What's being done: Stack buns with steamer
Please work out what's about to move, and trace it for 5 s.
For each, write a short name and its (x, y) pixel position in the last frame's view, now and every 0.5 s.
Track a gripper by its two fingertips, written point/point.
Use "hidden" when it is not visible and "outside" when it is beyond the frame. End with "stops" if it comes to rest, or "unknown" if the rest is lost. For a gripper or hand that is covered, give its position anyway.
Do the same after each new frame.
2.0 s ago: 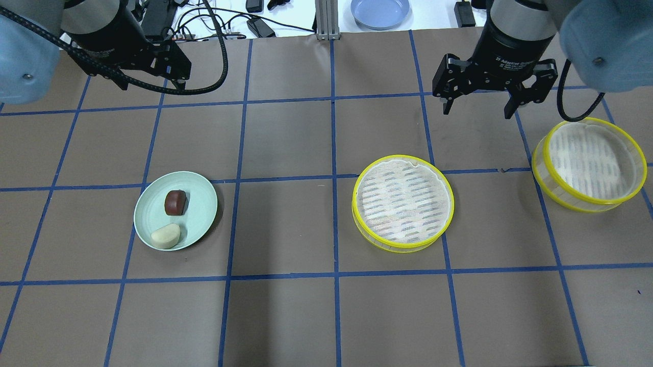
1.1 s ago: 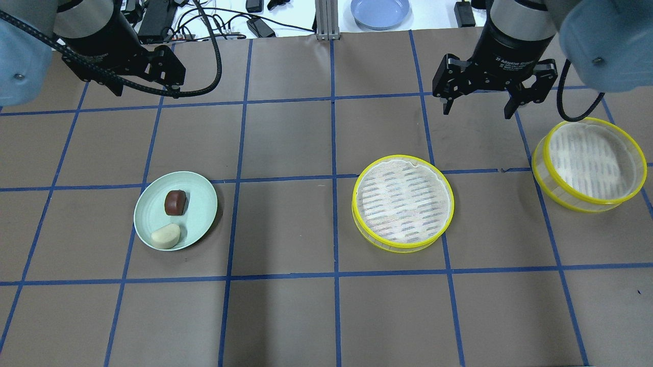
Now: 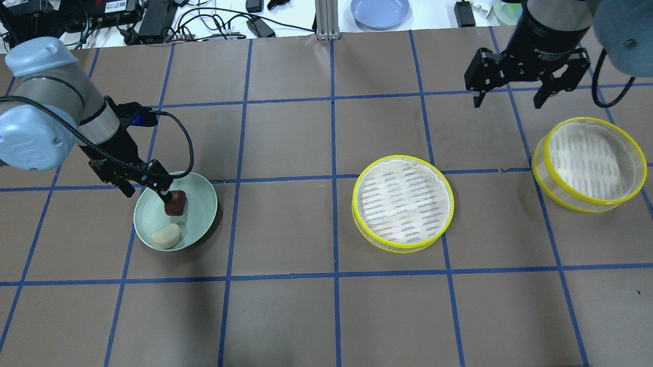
white bun: (166, 236) (166, 236) (166, 236) (166, 235) (168, 231) (186, 198) (227, 171) (312, 158) (339, 165) (361, 174) (381, 184)
yellow-rimmed steamer basket: (589, 164) (589, 164) (589, 164) (589, 164) (589, 164) (591, 162) (592, 157) (592, 148) (564, 153) (534, 159) (506, 164)
robot's left gripper: (133, 193)/(168, 198) (144, 221)/(175, 226) (147, 227)/(177, 233) (153, 233)/(176, 237) (164, 230)/(169, 230) (171, 202)/(174, 202) (218, 164)/(220, 163) (308, 154)/(311, 153) (366, 177)/(368, 176) (382, 196)/(386, 194) (351, 193)/(383, 176)
robot's right gripper: (476, 104)/(531, 105) (523, 100)/(578, 101) (579, 105)/(630, 101) (612, 117)/(652, 108) (614, 134)/(643, 121) (617, 141)/(631, 135) (627, 137)/(629, 136) (630, 132)/(634, 131) (607, 134)/(610, 133) (569, 151)/(573, 151) (559, 155)/(563, 155)

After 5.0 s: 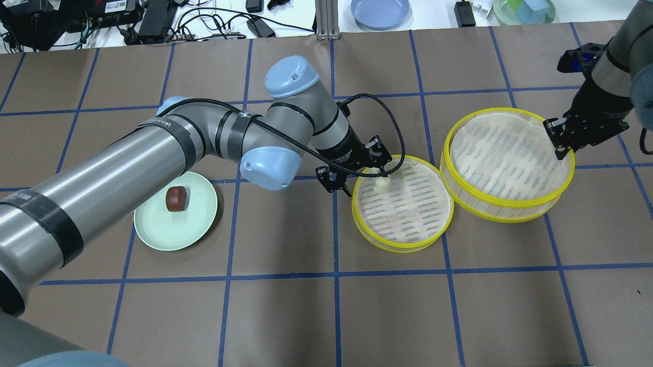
white bun: (382, 182) (378, 195) (373, 197) (373, 197) hidden hidden hidden hidden hidden hidden hidden
brown bun: (175, 199) (175, 199) (175, 199) (175, 199) (175, 199) (175, 199) (175, 199) (173, 189) (168, 170) (183, 150) (230, 144)
yellow-rimmed steamer basket: (507, 164) (497, 164) (477, 165) (453, 171) (428, 180) (412, 186) (407, 188) (407, 190) (411, 190) (408, 191) (406, 192)
robot's left gripper: (355, 193)/(384, 178) (349, 195)/(384, 177) (305, 173)/(341, 157) (199, 154)/(238, 151) (140, 173)/(179, 176) (141, 192)/(178, 194) (155, 200)/(190, 197) (169, 201)/(183, 200) (165, 177)/(171, 176) (176, 150)/(181, 149) (224, 144)/(229, 142)
robot's right gripper: (559, 155)/(564, 155) (546, 156)/(551, 155) (532, 157)/(536, 157) (499, 161)/(503, 161) (470, 165)/(474, 165) (451, 176)/(454, 175) (446, 178)/(449, 177) (453, 174)/(457, 173) (455, 174)/(459, 173) (449, 176)/(453, 175) (449, 177)/(453, 176)

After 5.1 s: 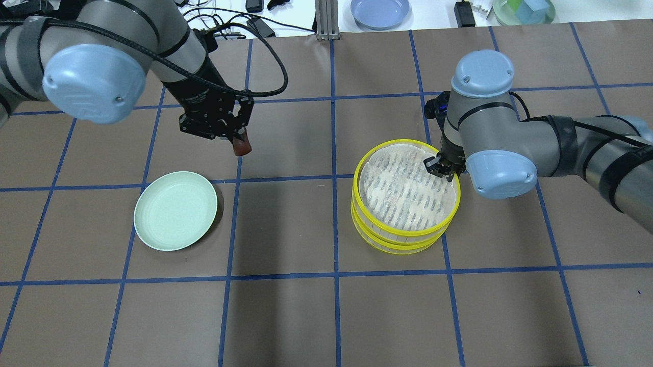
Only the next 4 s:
brown bun: (241, 144) (312, 150) (360, 167) (382, 170) (397, 170) (403, 190) stops
robot's left gripper: (238, 144)/(242, 142) (309, 149)/(312, 146) (359, 164)/(363, 162) (381, 185)/(386, 183) (364, 188)/(401, 167) (350, 175)/(389, 152) (264, 134)/(309, 124) (169, 110)/(219, 108) (112, 113)/(164, 109)
robot's right gripper: (449, 177)/(453, 176) (438, 172)/(469, 164) (450, 143)/(495, 131) (470, 114)/(525, 100) (473, 107)/(530, 93) (472, 103)/(531, 90) (471, 107)/(529, 94) (469, 101)/(529, 94) (457, 101)/(517, 99)

